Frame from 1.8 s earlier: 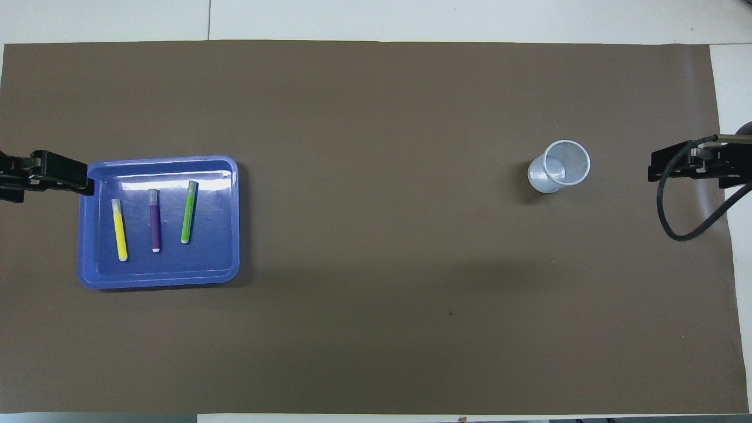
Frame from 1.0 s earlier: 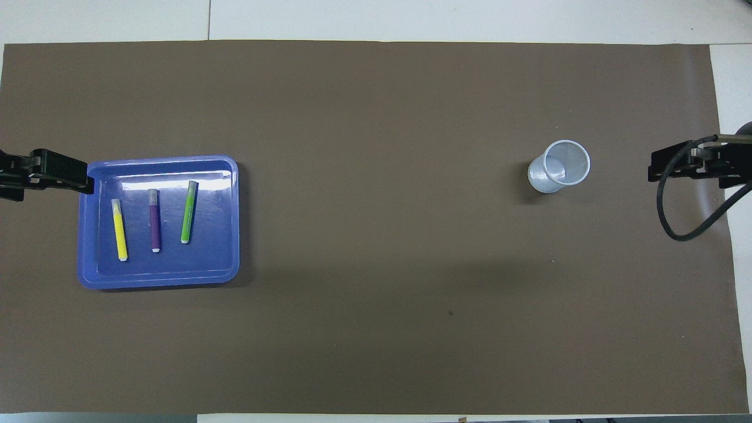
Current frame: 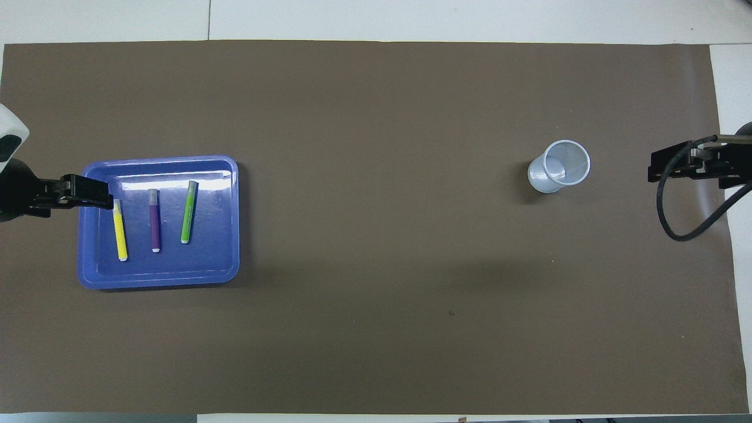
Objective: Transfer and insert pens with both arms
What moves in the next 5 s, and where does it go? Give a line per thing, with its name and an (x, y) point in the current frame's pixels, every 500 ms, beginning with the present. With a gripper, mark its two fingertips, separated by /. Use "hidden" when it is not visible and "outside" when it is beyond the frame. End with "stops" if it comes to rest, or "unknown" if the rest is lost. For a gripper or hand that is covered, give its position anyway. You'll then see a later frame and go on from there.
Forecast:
yellow pen: (120, 229) (120, 229) (120, 229) (120, 229) (120, 229) (121, 229) (123, 228) (120, 221) (118, 199) (154, 177) (268, 174)
robot's left gripper: (106, 200)/(46, 208) (109, 232)/(60, 241) (129, 232)/(88, 240) (136, 228)/(102, 235) (134, 219)/(104, 225) (133, 218)/(110, 223) (124, 217)/(117, 218) (117, 208)/(110, 209) (116, 181)/(109, 185) (165, 159)/(161, 168) (261, 168)/(259, 179)
robot's right gripper: (719, 180)/(653, 174) (719, 180)/(653, 174) (719, 180)/(653, 174) (719, 180)/(653, 174) (719, 180)/(653, 174) (719, 180)/(653, 174) (719, 180)/(653, 174) (719, 180)/(653, 174) (719, 180)/(653, 174) (718, 181)/(653, 175) (682, 182)/(621, 176)

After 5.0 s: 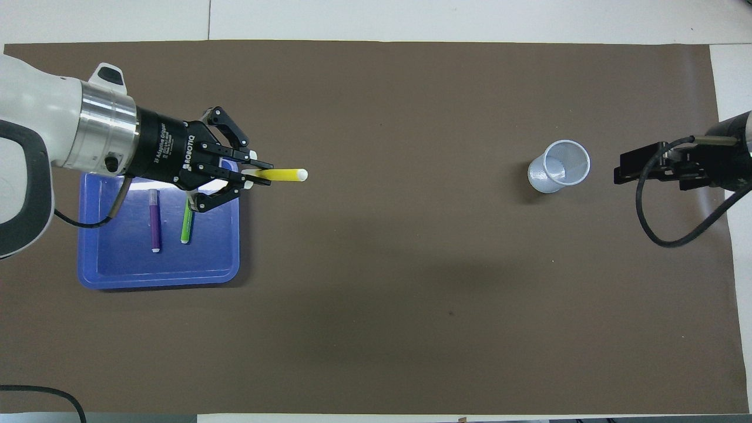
yellow pen: (273, 174) (349, 198) (393, 216) (395, 211) (395, 210) (395, 209) (395, 208) (406, 204) (460, 189) (513, 173) (580, 154)
robot's left gripper: (265, 168)/(263, 179) (348, 194)/(348, 205) (385, 210)/(387, 221) (387, 207)/(390, 217) (388, 204)/(390, 214) (387, 202)/(390, 212) (387, 202)/(390, 212) (387, 196)/(393, 218) (374, 180)/(391, 237) (359, 177)/(373, 233) (294, 191)/(287, 242)
robot's right gripper: (679, 182)/(618, 176) (580, 169)/(532, 150) (492, 187)/(441, 163) (461, 208)/(409, 189) (450, 205)/(404, 188) (429, 204)/(404, 196) (421, 199)/(411, 196) (431, 193)/(421, 190) (466, 181)/(456, 180) (569, 160)/(560, 160) (608, 145)/(598, 147)

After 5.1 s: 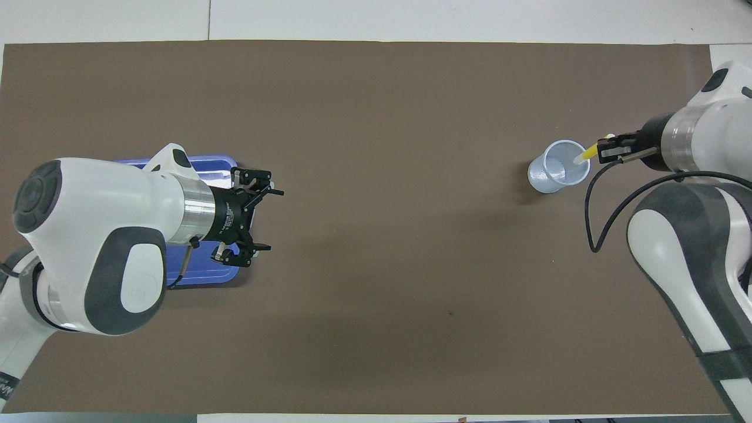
yellow pen: (593, 150) (581, 157) (584, 174) (578, 177) (577, 177) (577, 176) (577, 176) (577, 176) (577, 176) (577, 176) hidden
purple pen: hidden (154, 221) (154, 221) (154, 221) (154, 221) (152, 221) (145, 213) (157, 198) (247, 182) (351, 200) (390, 209)
robot's left gripper: (281, 192)/(271, 243) (200, 195)/(170, 233) (164, 202)/(120, 212) (164, 207)/(128, 206) (166, 209)/(139, 208) (156, 209)/(149, 209) (146, 207)/(138, 207) (156, 177)/(149, 183) (245, 171)/(243, 181) (356, 197)/(357, 207) (404, 214)/(407, 224)
robot's right gripper: (610, 143)/(601, 146) (598, 151)/(589, 154) (601, 166)/(592, 168) (605, 167)/(583, 171) (641, 153)/(591, 152) (685, 165)/(624, 160) (693, 173)/(630, 169) (696, 180)/(631, 176) (694, 182)/(629, 178) (628, 171)/(575, 157) (509, 191)/(458, 164)

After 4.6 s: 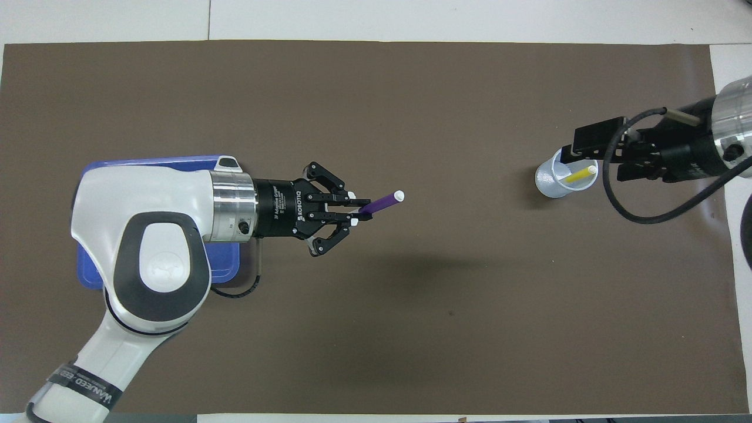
purple pen: (375, 207) (394, 210) (413, 213) (422, 213) (423, 212) (501, 182) (565, 158) (574, 162) (567, 171) stops
robot's left gripper: (372, 204)/(373, 214) (404, 212)/(407, 222) (412, 213)/(415, 223) (411, 211)/(414, 221) (406, 202)/(414, 223) (379, 180)/(402, 231) (335, 184)/(338, 237) (294, 199)/(272, 242) (232, 207)/(189, 225) (203, 200)/(159, 202) (208, 202)/(174, 202)
robot's right gripper: (604, 175)/(553, 157) (490, 194)/(439, 168) (458, 209)/(412, 190) (441, 202)/(428, 197) (451, 196)/(441, 193) (531, 164)/(521, 164) (588, 144)/(578, 146) (591, 148)/(582, 150) (576, 163)/(567, 165) (595, 154)/(558, 164) (639, 143)/(585, 150)

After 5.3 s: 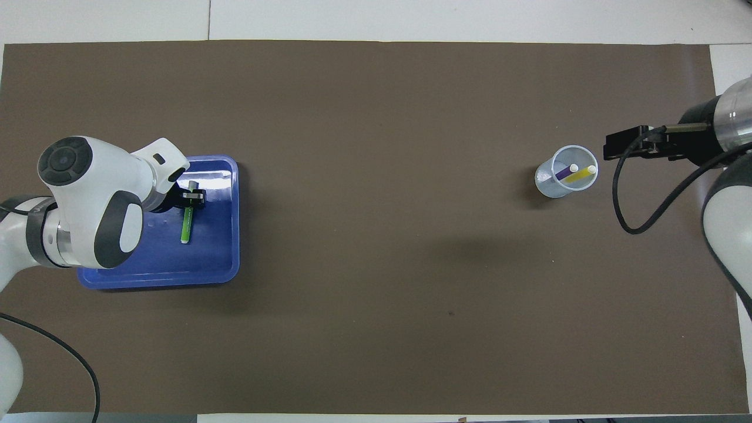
green pen: (189, 211) (188, 211) (188, 207) (218, 203) (280, 196) (352, 194) (410, 219) (408, 219) (413, 219) (414, 215) (425, 210)
robot's left gripper: (203, 202)/(180, 202) (192, 201)/(185, 201) (182, 189)/(174, 192) (211, 189)/(205, 195) (279, 192)/(276, 201) (368, 194)/(369, 203) (411, 218)/(413, 227) (407, 213)/(410, 223) (408, 214)/(411, 223) (406, 212)/(409, 221) (388, 188)/(405, 231)
robot's right gripper: (666, 153)/(606, 153) (675, 160)/(613, 158) (635, 167)/(573, 164) (633, 167)/(571, 164) (587, 169)/(531, 157) (489, 174)/(438, 151) (457, 190)/(408, 171) (451, 208)/(406, 195) (434, 211)/(407, 204) (428, 207)/(418, 205) (441, 201)/(431, 198)

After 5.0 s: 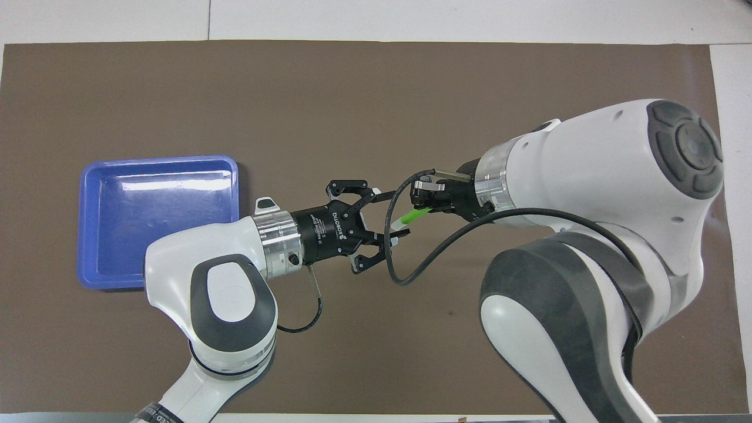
purple pen: hidden hidden (563, 175) (563, 175) (561, 166) (561, 160) stops
green pen: (416, 214) (510, 175) (567, 152) (584, 139) (577, 146) (573, 153) stops
robot's left gripper: (391, 190)/(406, 229) (363, 179)/(379, 230) (288, 187)/(278, 234) (211, 186)/(172, 220) (130, 176)/(71, 184) (104, 198)/(39, 195) (109, 185)/(44, 183) (110, 185)/(46, 183) (106, 188)/(41, 187) (101, 187)/(36, 187) (99, 187)/(34, 187)
robot's right gripper: (437, 202)/(427, 200) (519, 167)/(509, 167) (594, 134)/(584, 136) (595, 128)/(586, 130) (588, 138)/(578, 140) (587, 141)/(576, 143) (607, 133)/(567, 141) (653, 131)/(598, 135) (700, 148)/(636, 146) (716, 170)/(651, 167) (716, 168)/(651, 164)

